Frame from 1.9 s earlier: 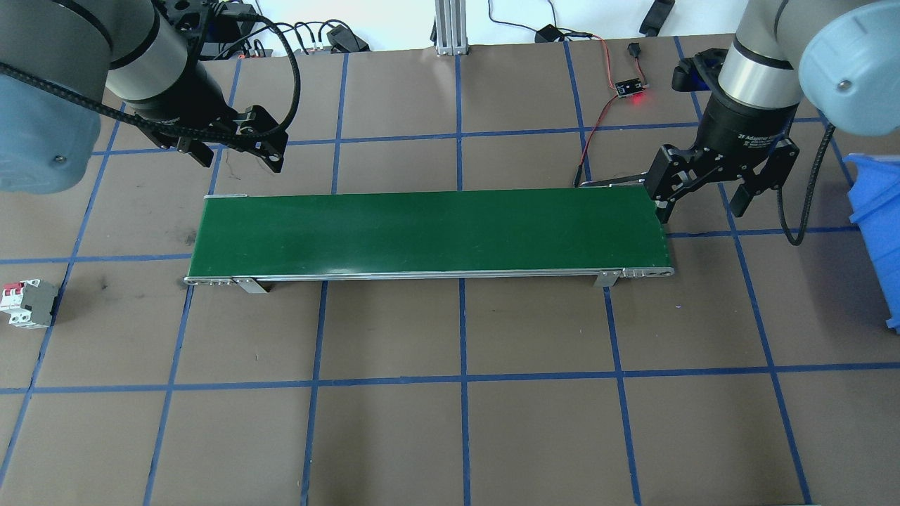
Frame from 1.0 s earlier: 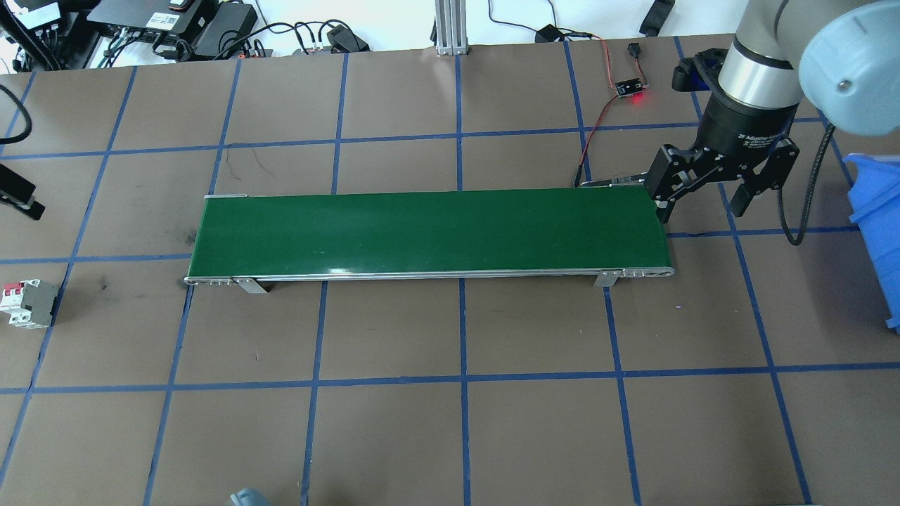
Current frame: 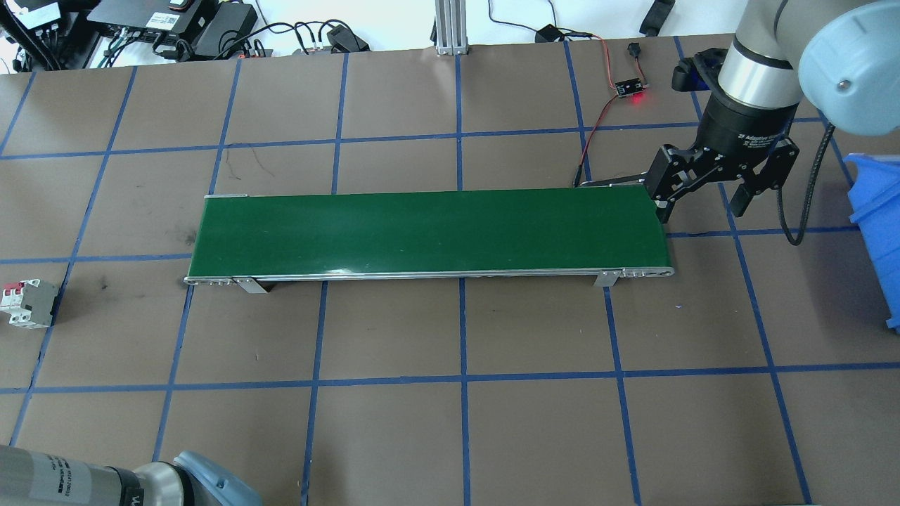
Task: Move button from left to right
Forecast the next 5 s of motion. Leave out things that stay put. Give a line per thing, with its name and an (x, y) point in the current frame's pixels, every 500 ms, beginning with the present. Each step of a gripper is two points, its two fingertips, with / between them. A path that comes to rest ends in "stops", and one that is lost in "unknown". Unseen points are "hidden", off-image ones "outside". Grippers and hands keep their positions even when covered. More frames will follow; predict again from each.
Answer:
green-capped push button: hidden hidden hidden hidden hidden hidden hidden (103, 174) (161, 192) (202, 212) (206, 220)
robot's left gripper: outside outside outside outside outside outside outside (80, 164)/(80, 164) (182, 188)/(182, 188) (216, 208)/(216, 208) (208, 218)/(222, 216)

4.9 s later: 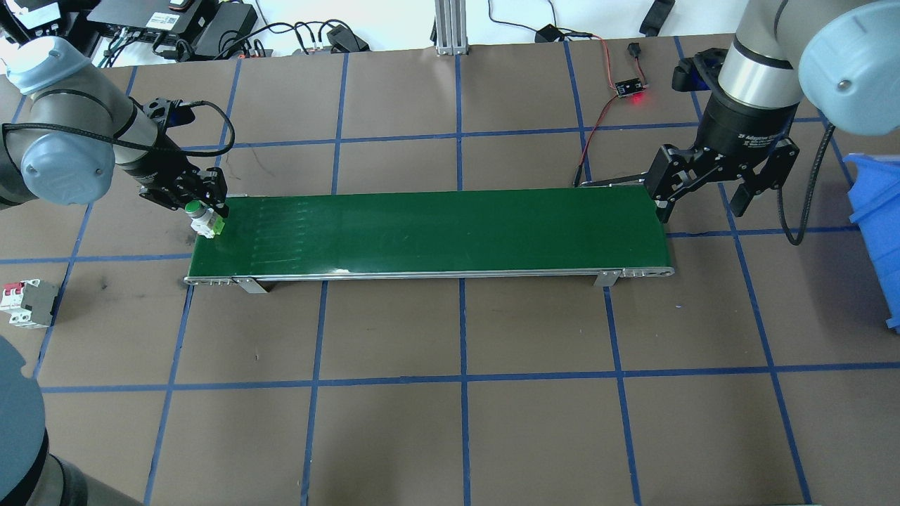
green-capped push button: (205, 219) (208, 224) (247, 230) (286, 229) (325, 228) (365, 227) (408, 226) (449, 226) (490, 225) (536, 223) (577, 222)
robot's left gripper: (216, 215)/(216, 215) (189, 219)/(237, 210) (216, 207)/(268, 198) (203, 201)/(263, 192) (192, 200)/(254, 191) stops
robot's right gripper: (663, 219)/(734, 214) (663, 219)/(734, 214) (663, 219)/(734, 213) (663, 219)/(734, 214) (658, 212)/(727, 207) (637, 198)/(701, 196) (603, 199)/(663, 210) (575, 195)/(633, 213) (543, 184)/(599, 207) (530, 194)/(578, 213) (584, 223)/(584, 223)

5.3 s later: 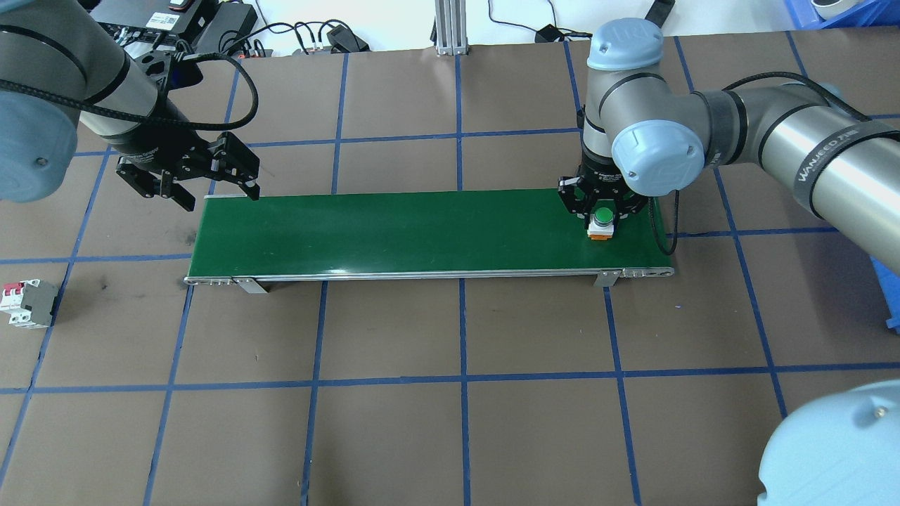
green-capped push button: (602, 224) (692, 186) (885, 169) hidden hidden hidden hidden hidden hidden hidden hidden
robot's right gripper: (601, 226)/(601, 226) (688, 187)/(688, 187) (894, 170)/(894, 170) outside outside outside outside outside (752, 185)/(826, 172) (676, 190)/(750, 181) (653, 190)/(728, 186)

